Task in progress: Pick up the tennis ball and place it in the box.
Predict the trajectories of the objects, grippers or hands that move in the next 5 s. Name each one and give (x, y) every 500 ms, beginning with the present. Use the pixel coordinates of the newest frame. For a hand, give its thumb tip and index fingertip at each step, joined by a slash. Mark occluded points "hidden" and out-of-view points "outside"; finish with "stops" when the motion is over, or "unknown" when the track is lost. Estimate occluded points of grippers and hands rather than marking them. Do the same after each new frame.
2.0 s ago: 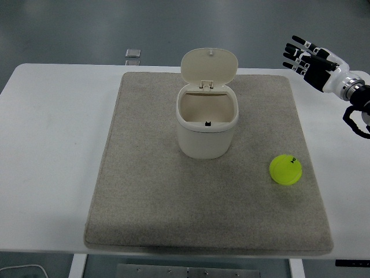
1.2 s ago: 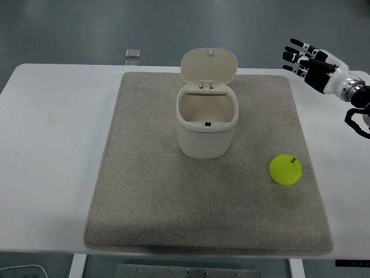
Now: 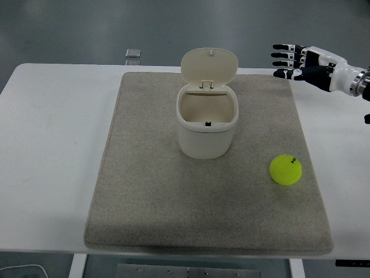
yellow-green tennis ball: (286, 170) (286, 170) (286, 170) (286, 170) (286, 170) (286, 170) (285, 168) (284, 165) (282, 138) (258, 107) (239, 94)
black and white robot hand: (274, 74)/(273, 46) (273, 115)/(265, 79) (293, 142)/(275, 102) (295, 169)/(273, 129) (292, 181)/(269, 141) (289, 186)/(267, 147) (287, 185)/(267, 153) (285, 180)/(268, 153) (281, 155)/(265, 127) (259, 126)/(239, 94) (241, 114)/(221, 81)

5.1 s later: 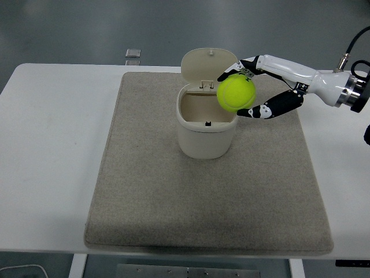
yellow-green tennis ball: (236, 93) (222, 95) (219, 95) (219, 97) (218, 103) (213, 118) stops
black and white robot hand: (238, 112)/(218, 80) (224, 113)/(205, 81) (219, 113)/(202, 83) (219, 114)/(202, 84) (219, 118)/(201, 85) (227, 121)/(207, 80) (263, 123)/(248, 80) (289, 90)/(288, 59) (301, 58)/(308, 40) (295, 57)/(303, 44) (296, 51)/(303, 38)

